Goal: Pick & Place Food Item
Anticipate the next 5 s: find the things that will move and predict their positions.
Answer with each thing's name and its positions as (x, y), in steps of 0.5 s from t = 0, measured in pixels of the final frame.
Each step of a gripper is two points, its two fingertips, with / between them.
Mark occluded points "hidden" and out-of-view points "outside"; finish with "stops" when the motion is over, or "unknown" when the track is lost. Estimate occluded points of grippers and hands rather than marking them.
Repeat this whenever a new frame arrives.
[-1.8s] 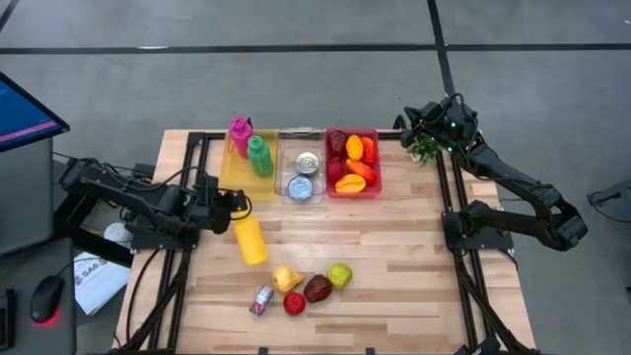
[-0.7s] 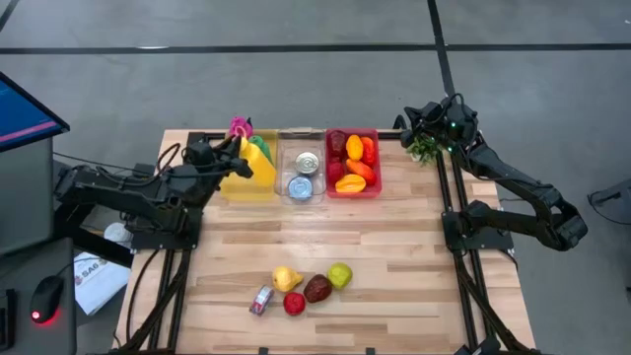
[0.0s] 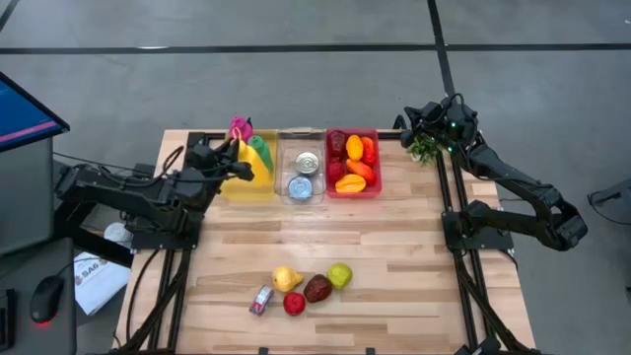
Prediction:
yellow bottle: (254, 165) (251, 166) (246, 167) (242, 169) (240, 172) (239, 175) stops
robot's left gripper: (234, 138)/(237, 138) (239, 142)/(243, 143) (233, 141)/(236, 142) (228, 145)/(231, 145) (228, 152)/(232, 152) (226, 153)/(234, 153) (223, 144)/(235, 144) (250, 146)/(256, 149) (275, 179)/(276, 181) stops

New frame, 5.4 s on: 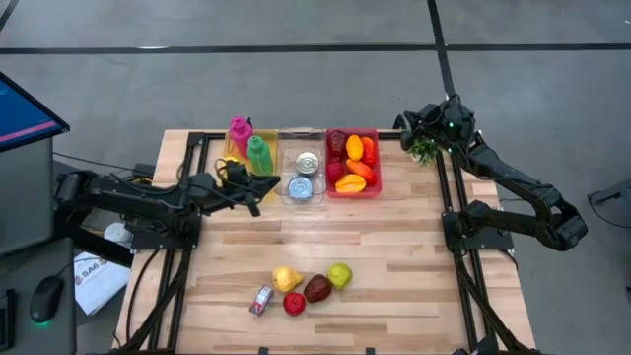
robot's left gripper: (280, 178)/(280, 178) (294, 193)/(294, 193) (307, 198)/(307, 198) (309, 217)/(309, 217) (300, 254)/(300, 254) (266, 284)/(266, 284) (261, 287)/(264, 289) (255, 285)/(273, 293) (256, 286)/(278, 297) (256, 289)/(278, 300) (251, 289)/(270, 300)
robot's right gripper: (403, 112)/(404, 112) (396, 123)/(396, 123) (390, 128)/(390, 128) (391, 134)/(391, 134) stops

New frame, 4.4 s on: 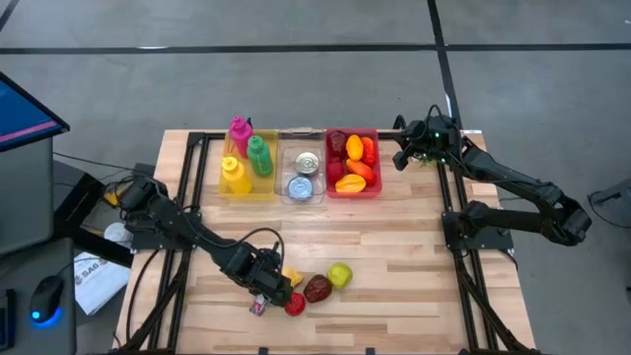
small can with pink label: (261, 300) (261, 300) (261, 300) (258, 299) (251, 295) (251, 292) (251, 290) (250, 287) (250, 290) (254, 277) (265, 244)
robot's left gripper: (257, 287)/(279, 299) (253, 288)/(273, 300) (258, 294)/(276, 304) (250, 296)/(266, 307) (247, 294)/(256, 301) (250, 292)/(258, 296) (249, 285)/(255, 288) (252, 283)/(261, 286) (253, 286)/(260, 288) (256, 278)/(262, 281) (272, 243)/(277, 245)
robot's right gripper: (391, 136)/(391, 135) (391, 136)/(391, 135) (391, 136)/(391, 135) (391, 136)/(391, 135) (393, 134)/(393, 134) (395, 133)/(395, 133) (393, 118)/(393, 118) (400, 107)/(400, 107) (409, 101)/(410, 101) stops

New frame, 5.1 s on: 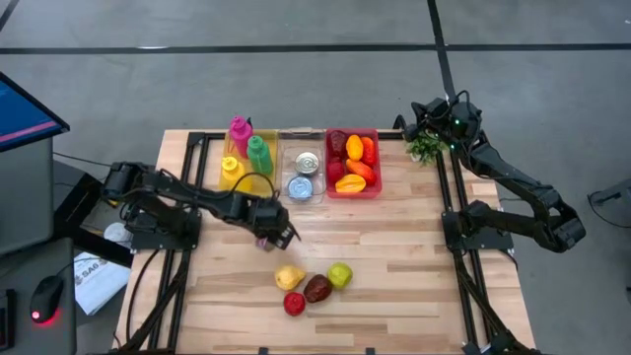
small can with pink label: (267, 237) (275, 222) (283, 208) (300, 185) (305, 164) stops
robot's left gripper: (274, 234)/(279, 237) (280, 213)/(285, 217) (293, 207)/(297, 212) (308, 188)/(312, 192) (312, 158)/(316, 163) (322, 148)/(326, 154) (325, 145)/(328, 151) (315, 147)/(318, 154) (312, 150)/(315, 157) (314, 153)/(317, 164) (323, 153)/(328, 170)

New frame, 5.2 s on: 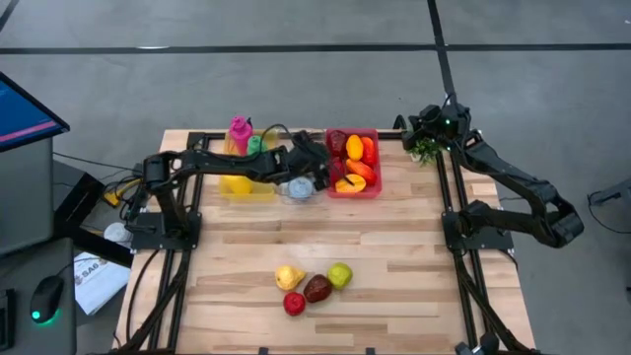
robot's left gripper: (323, 147)/(331, 163) (317, 127)/(328, 136) (315, 114)/(324, 119) (324, 129)/(332, 134) (327, 154)/(333, 162) (325, 163)/(330, 171) (327, 171)/(332, 178) (305, 173)/(309, 183) (277, 193)/(278, 198) (268, 191)/(268, 195) (268, 192)/(268, 195)
robot's right gripper: (408, 117)/(408, 117) (407, 111)/(407, 111) (407, 108)/(407, 108) (402, 110)/(402, 110) (376, 140)/(376, 139) (357, 191)/(357, 191) (357, 215)/(357, 215) (356, 220)/(356, 220) (350, 233)/(350, 233) (346, 261)/(346, 261) (337, 277)/(339, 275)

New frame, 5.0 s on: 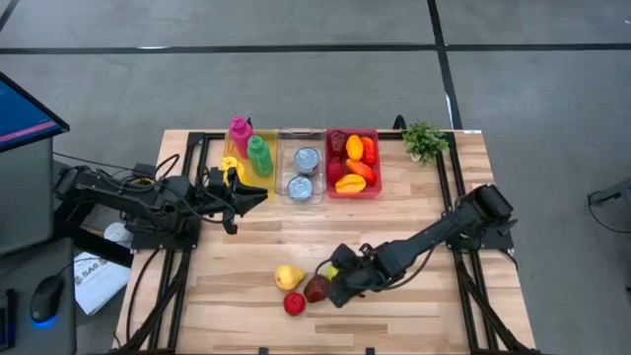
green pear: (339, 275) (339, 275) (338, 275) (336, 274) (336, 255) (344, 203) (350, 171) (351, 167) (350, 158) (347, 155) (344, 154)
robot's right gripper: (337, 277)/(339, 275) (332, 283)/(346, 267) (331, 285)/(344, 268) (330, 286)/(342, 271) (335, 270)/(346, 256) (341, 209)/(355, 199) (347, 175)/(362, 168) (347, 173)/(362, 166) (349, 164)/(365, 156) (341, 162)/(357, 154) (334, 154)/(349, 147)

